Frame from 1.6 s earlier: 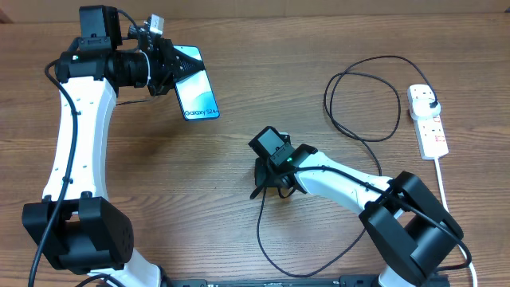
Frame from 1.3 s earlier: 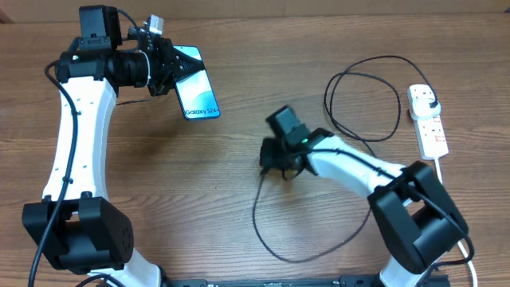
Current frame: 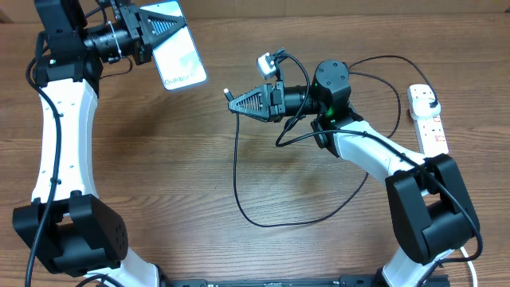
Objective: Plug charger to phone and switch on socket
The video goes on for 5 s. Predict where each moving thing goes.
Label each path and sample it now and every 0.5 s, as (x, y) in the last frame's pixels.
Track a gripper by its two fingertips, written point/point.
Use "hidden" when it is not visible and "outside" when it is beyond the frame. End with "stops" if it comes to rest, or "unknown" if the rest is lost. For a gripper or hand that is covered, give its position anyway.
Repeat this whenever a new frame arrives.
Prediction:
Galaxy smartphone with blue screen: (173, 45) (173, 40) (174, 35) (180, 29) (196, 32) (198, 34) (199, 34) (200, 35) (199, 36) (180, 37) (177, 50)
black charging cable: (336, 137) (334, 137) (331, 138) (328, 135) (327, 132) (327, 132) (327, 132) (327, 132) (325, 132) (319, 131) (317, 133)
robot's left gripper: (183, 24)/(183, 23) (182, 20)/(182, 20) (180, 14)/(180, 14) outside (203, 2)/(203, 2) (207, 4)/(207, 4) (208, 5)/(208, 5) (209, 6)/(209, 5) (214, 6)/(214, 6) (216, 10)/(216, 10) (183, 14)/(183, 14)
robot's right gripper: (232, 105)/(232, 105) (231, 103)/(231, 103) (223, 109)/(223, 109) (215, 99)/(215, 99) (216, 93)/(216, 93) (216, 92)/(216, 92) (216, 91)/(216, 91) (216, 91)/(216, 91) (215, 90)/(215, 90) (224, 77)/(216, 89) (250, 110)/(267, 134)

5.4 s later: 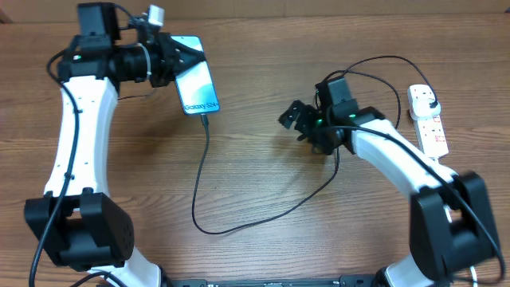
Galaxy smartphone with blue screen: (194, 75) (241, 108) (240, 120) (246, 120) (245, 123) (244, 126) (246, 129) (252, 129) (257, 130) stops
black charging cable: (320, 140) (328, 147) (328, 149) stops
robot's left gripper: (202, 57)/(202, 57) (251, 96)/(251, 96) (248, 110)/(248, 110) (251, 107)/(251, 106) (248, 116)/(249, 116) (246, 118)/(251, 116) (245, 119)/(252, 116) (240, 121)/(256, 115) (199, 121)/(234, 115) (163, 110)/(208, 103) (163, 110)/(208, 103)
robot's right gripper: (283, 120)/(311, 138) (312, 113)/(346, 131) (314, 113)/(348, 130) (314, 114)/(348, 131) (314, 114)/(348, 131) (314, 114)/(348, 131) (314, 114)/(348, 131) (314, 114)/(348, 131) (314, 115)/(349, 132) (318, 116)/(352, 134) (441, 90)/(464, 117)

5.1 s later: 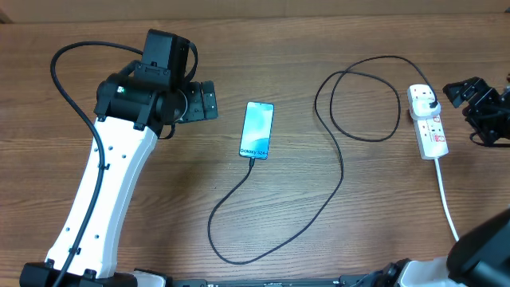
robot's right gripper: (446, 89)/(470, 114) (432, 90)/(457, 108) (413, 96)/(439, 112) (414, 98)/(440, 115) (413, 98)/(438, 115) (414, 99)/(437, 116) (412, 99)/(436, 116) (410, 98)/(434, 114) (411, 101)/(435, 117) (415, 100)/(442, 116) (412, 100)/(439, 115)

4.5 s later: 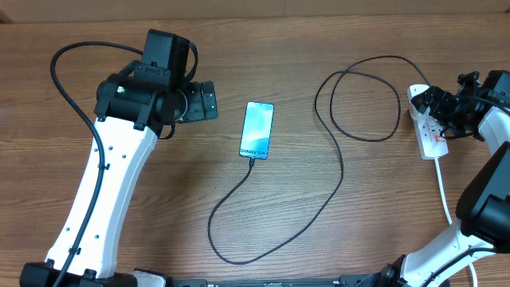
robot's left gripper: (163, 110)/(208, 103) (163, 110)/(208, 103) (163, 110)/(208, 103) (163, 110)/(208, 103) (163, 110)/(208, 103) (163, 110)/(208, 103) (163, 111)/(207, 105) (158, 106)/(202, 103) (121, 151)/(168, 152) (132, 167)/(175, 169) (132, 167)/(175, 169)
robot's right gripper: (415, 100)/(442, 116) (412, 100)/(439, 115) (412, 100)/(437, 115) (411, 101)/(435, 116) (440, 96)/(471, 120) (454, 92)/(488, 118) stops

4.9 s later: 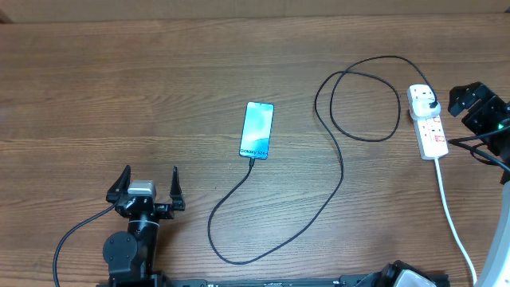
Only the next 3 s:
robot's right gripper: (454, 92)/(488, 119) (454, 92)/(488, 119) (446, 62)/(493, 76) (385, 130)/(428, 130) (374, 158)/(415, 159) (375, 158)/(416, 159) unknown

